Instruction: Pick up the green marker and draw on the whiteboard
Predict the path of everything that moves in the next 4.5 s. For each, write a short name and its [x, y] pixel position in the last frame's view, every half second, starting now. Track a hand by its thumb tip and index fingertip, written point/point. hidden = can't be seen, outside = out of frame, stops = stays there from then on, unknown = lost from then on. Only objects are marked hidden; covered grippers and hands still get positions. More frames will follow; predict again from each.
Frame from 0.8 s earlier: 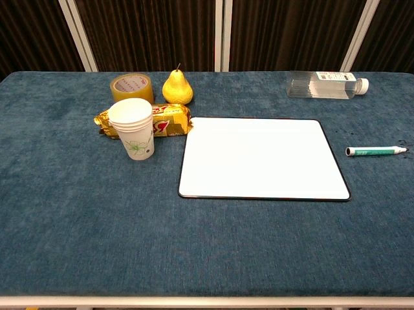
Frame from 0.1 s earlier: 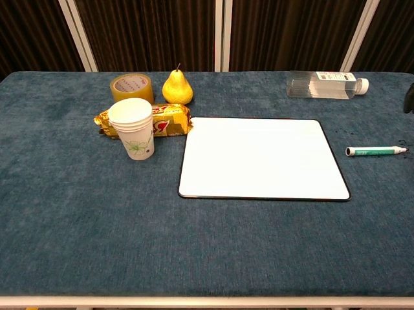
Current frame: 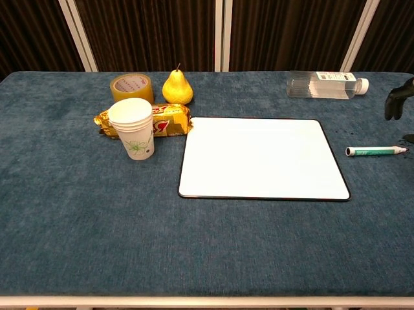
green and white marker: [376, 151] [376, 151] [376, 150] [314, 121] [266, 107] [245, 115] [234, 124] [230, 127] [241, 136] [299, 110]
five-fingered robot hand: [404, 138]/[388, 118] [383, 149]/[371, 134] [364, 158]/[357, 145] [305, 118]/[306, 105] [260, 97]/[265, 84] [239, 106]/[245, 94] [227, 115]/[232, 102] [222, 118]/[227, 106] [230, 129]/[234, 116] [288, 106]/[290, 92]

